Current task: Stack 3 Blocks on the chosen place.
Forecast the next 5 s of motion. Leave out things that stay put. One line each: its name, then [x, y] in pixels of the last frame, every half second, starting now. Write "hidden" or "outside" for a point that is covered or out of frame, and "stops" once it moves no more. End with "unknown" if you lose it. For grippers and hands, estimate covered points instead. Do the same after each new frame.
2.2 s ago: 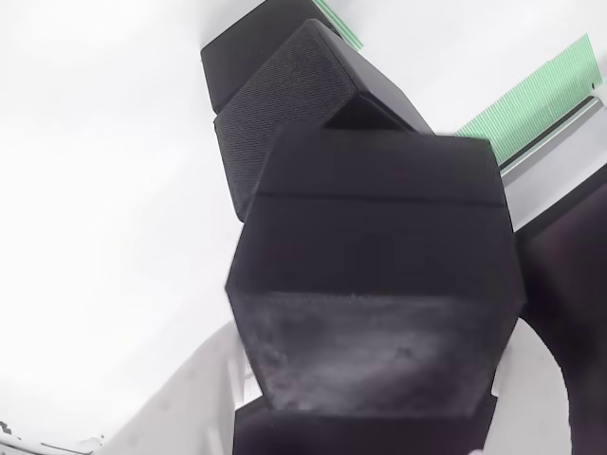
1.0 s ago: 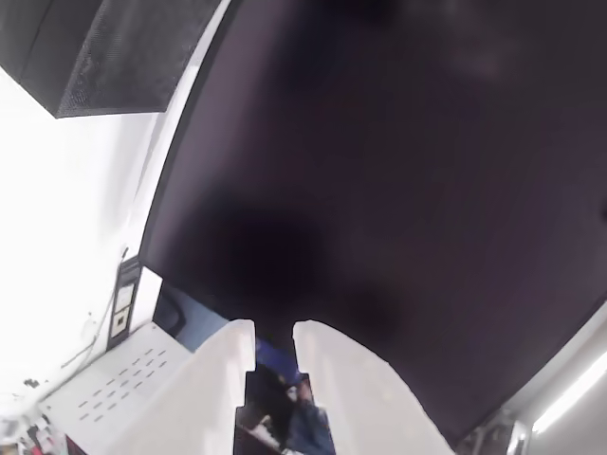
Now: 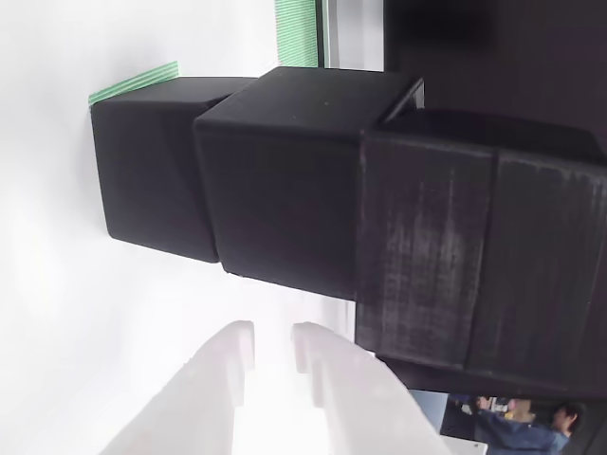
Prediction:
scuffed black block with a seam: [487, 251] [510, 272] [510, 283] [509, 289] stops

